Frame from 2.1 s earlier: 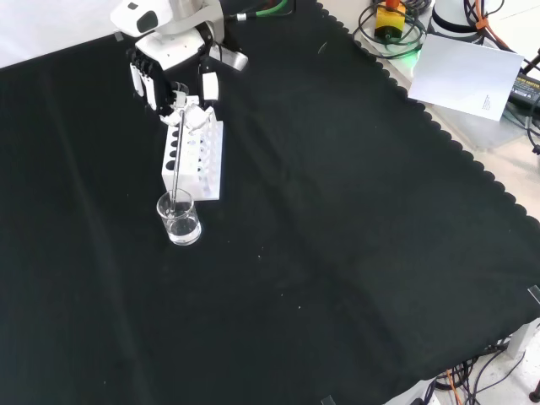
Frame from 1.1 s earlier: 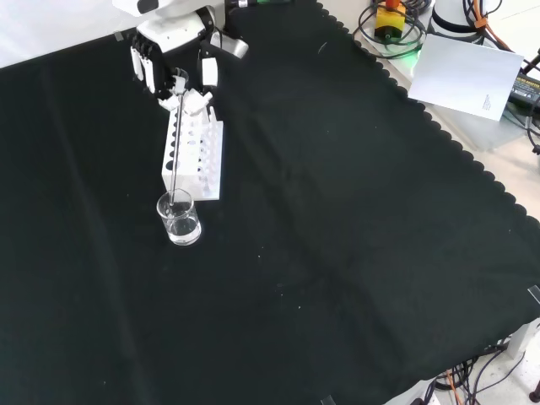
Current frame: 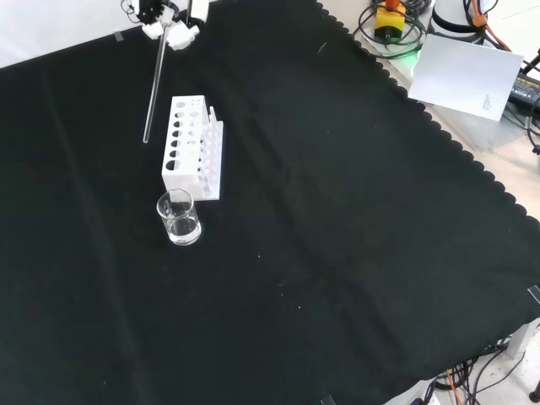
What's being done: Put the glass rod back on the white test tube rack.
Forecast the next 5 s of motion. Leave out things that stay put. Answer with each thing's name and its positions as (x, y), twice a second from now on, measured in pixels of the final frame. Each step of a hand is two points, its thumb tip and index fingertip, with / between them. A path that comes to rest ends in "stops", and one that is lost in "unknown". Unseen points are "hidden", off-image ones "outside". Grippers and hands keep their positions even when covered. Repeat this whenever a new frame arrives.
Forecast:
glass rod: (156, 84) (151, 71) (146, 58) (143, 47) (148, 40) (149, 33) (174, 21) (183, 20) (194, 27) (195, 45) (192, 47)
white five-fingered robot hand: (175, 40)/(156, 31) (168, 29)/(150, 20) (162, 18)/(145, 9) (158, 8)/(141, 0) (162, 1)/(145, 0) (166, 0)/(149, 0) (192, 0)/(175, 0) (202, 0)/(186, 0) (213, 0)/(196, 0) (211, 5)/(195, 0) (206, 8)/(190, 0)

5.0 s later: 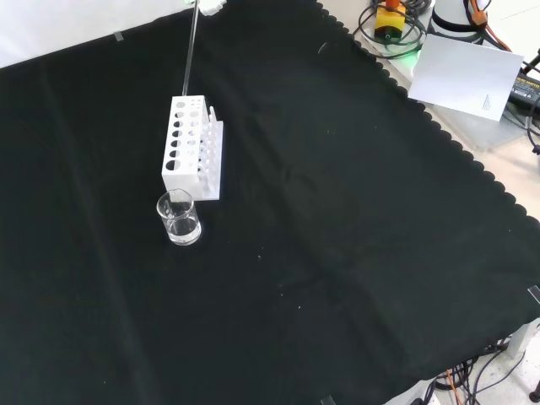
glass rod: (192, 47) (191, 48) (190, 52) (189, 56) (189, 60) (189, 67) (188, 74) (186, 83) (181, 86) (178, 89) (176, 92)
white five-fingered robot hand: (206, 8)/(190, 0) (205, 10)/(190, 1) (204, 14)/(189, 4) (203, 18)/(187, 9) (202, 22)/(187, 14) (202, 30)/(187, 23) (200, 39)/(186, 32) (196, 50)/(182, 43) (190, 53)/(175, 46) (184, 57)/(169, 50) (181, 60)/(166, 54)

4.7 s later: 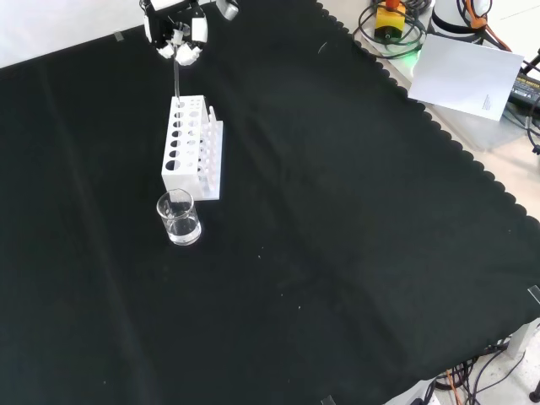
white five-fingered robot hand: (183, 59)/(168, 52) (179, 61)/(164, 55) (175, 63)/(160, 57) (173, 62)/(158, 55) (171, 61)/(155, 55) (170, 63)/(154, 56) (170, 63)/(154, 56) (170, 63)/(154, 56) (170, 60)/(138, 54) (170, 56)/(130, 49) (171, 48)/(135, 41)

